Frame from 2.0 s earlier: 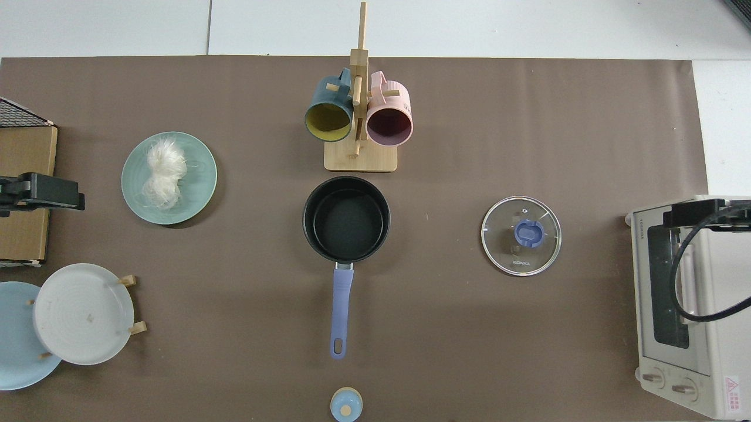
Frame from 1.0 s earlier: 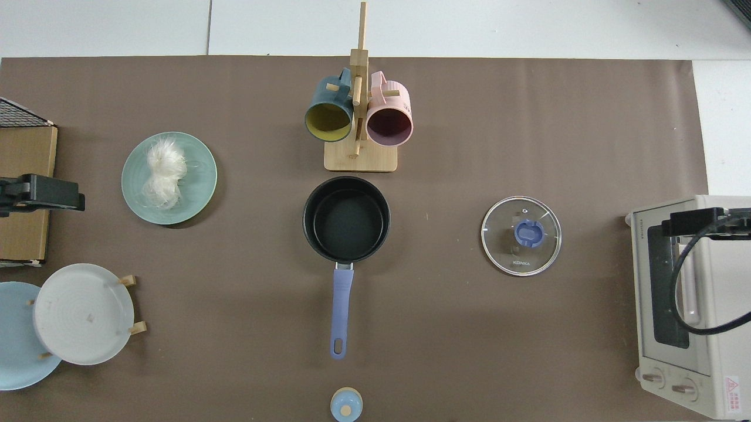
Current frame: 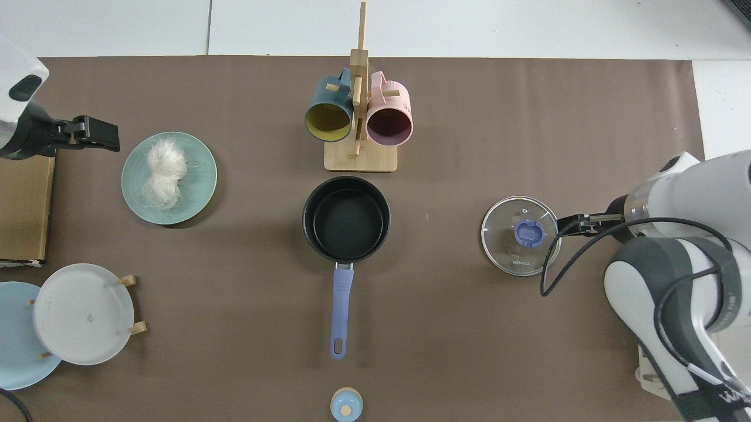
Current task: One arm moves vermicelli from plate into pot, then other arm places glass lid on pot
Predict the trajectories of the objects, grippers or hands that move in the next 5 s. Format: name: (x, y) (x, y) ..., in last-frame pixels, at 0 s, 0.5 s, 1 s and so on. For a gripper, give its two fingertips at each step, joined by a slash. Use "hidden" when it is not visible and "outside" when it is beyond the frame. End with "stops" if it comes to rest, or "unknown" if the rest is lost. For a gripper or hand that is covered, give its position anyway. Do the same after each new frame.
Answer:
white vermicelli bundle: (164, 172) (164, 172) (164, 172) (164, 172) (164, 175) (158, 168) (177, 172) (286, 204) (330, 222) (345, 225) (347, 228)
glass lid with blue knob: (521, 236) (521, 236) (521, 236) (521, 236) (523, 236) (535, 221) (554, 222) (567, 226) stops
robot's left gripper: (124, 139)/(66, 143) (134, 134)/(82, 137) (165, 145)/(119, 148) (185, 162)/(143, 165) (184, 162)/(155, 164) (173, 159)/(155, 160) (187, 153)/(167, 157) (303, 183)/(283, 190) (341, 199)/(323, 205) (353, 201)/(336, 206) (351, 208)/(336, 212)
robot's right gripper: (594, 224)/(547, 224) (561, 220)/(518, 219) (551, 229)/(509, 228) (549, 237)/(508, 236) (538, 236)/(519, 237) (550, 222)/(529, 223) (570, 225)/(547, 226) (585, 229)/(562, 231) stops

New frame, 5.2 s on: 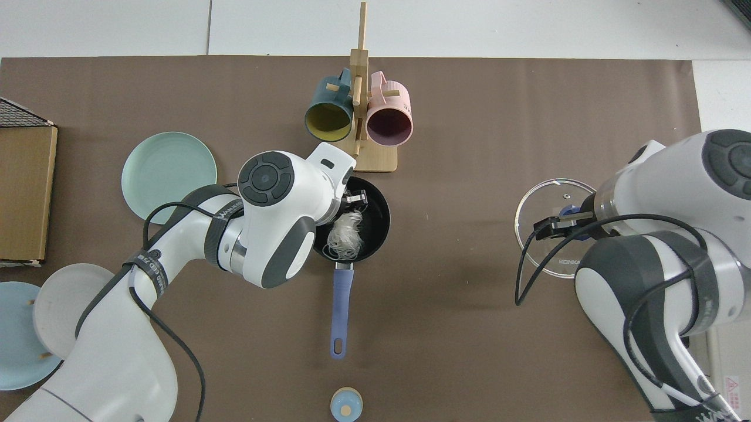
glass lid with blue knob: (566, 229) (542, 231) (517, 233) (423, 251) (406, 252) (348, 225) stops
robot's left gripper: (351, 210)/(337, 214) (362, 203)/(321, 213) (294, 175)/(241, 187) (155, 187)/(94, 186) (114, 191)/(52, 185) (106, 191)/(44, 186) stops
robot's right gripper: (581, 231)/(557, 233) (557, 233)/(534, 235) (517, 237)/(494, 237) (439, 253)/(417, 250) (378, 243)/(357, 237) (364, 225)/(343, 220) (362, 222)/(342, 216) (359, 222)/(340, 216) (358, 222)/(338, 216) (369, 222)/(327, 208) (375, 215)/(328, 198)

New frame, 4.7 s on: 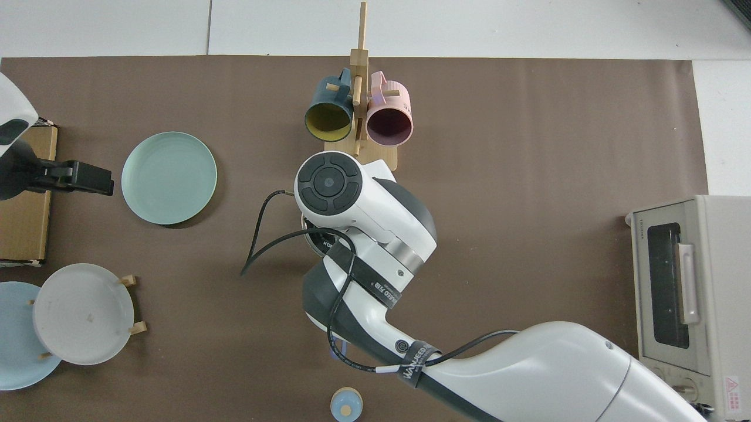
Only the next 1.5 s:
robot's right gripper: (370, 221)/(328, 206) (390, 210)/(340, 193) (521, 173)/(465, 158) (677, 159)/(615, 153)

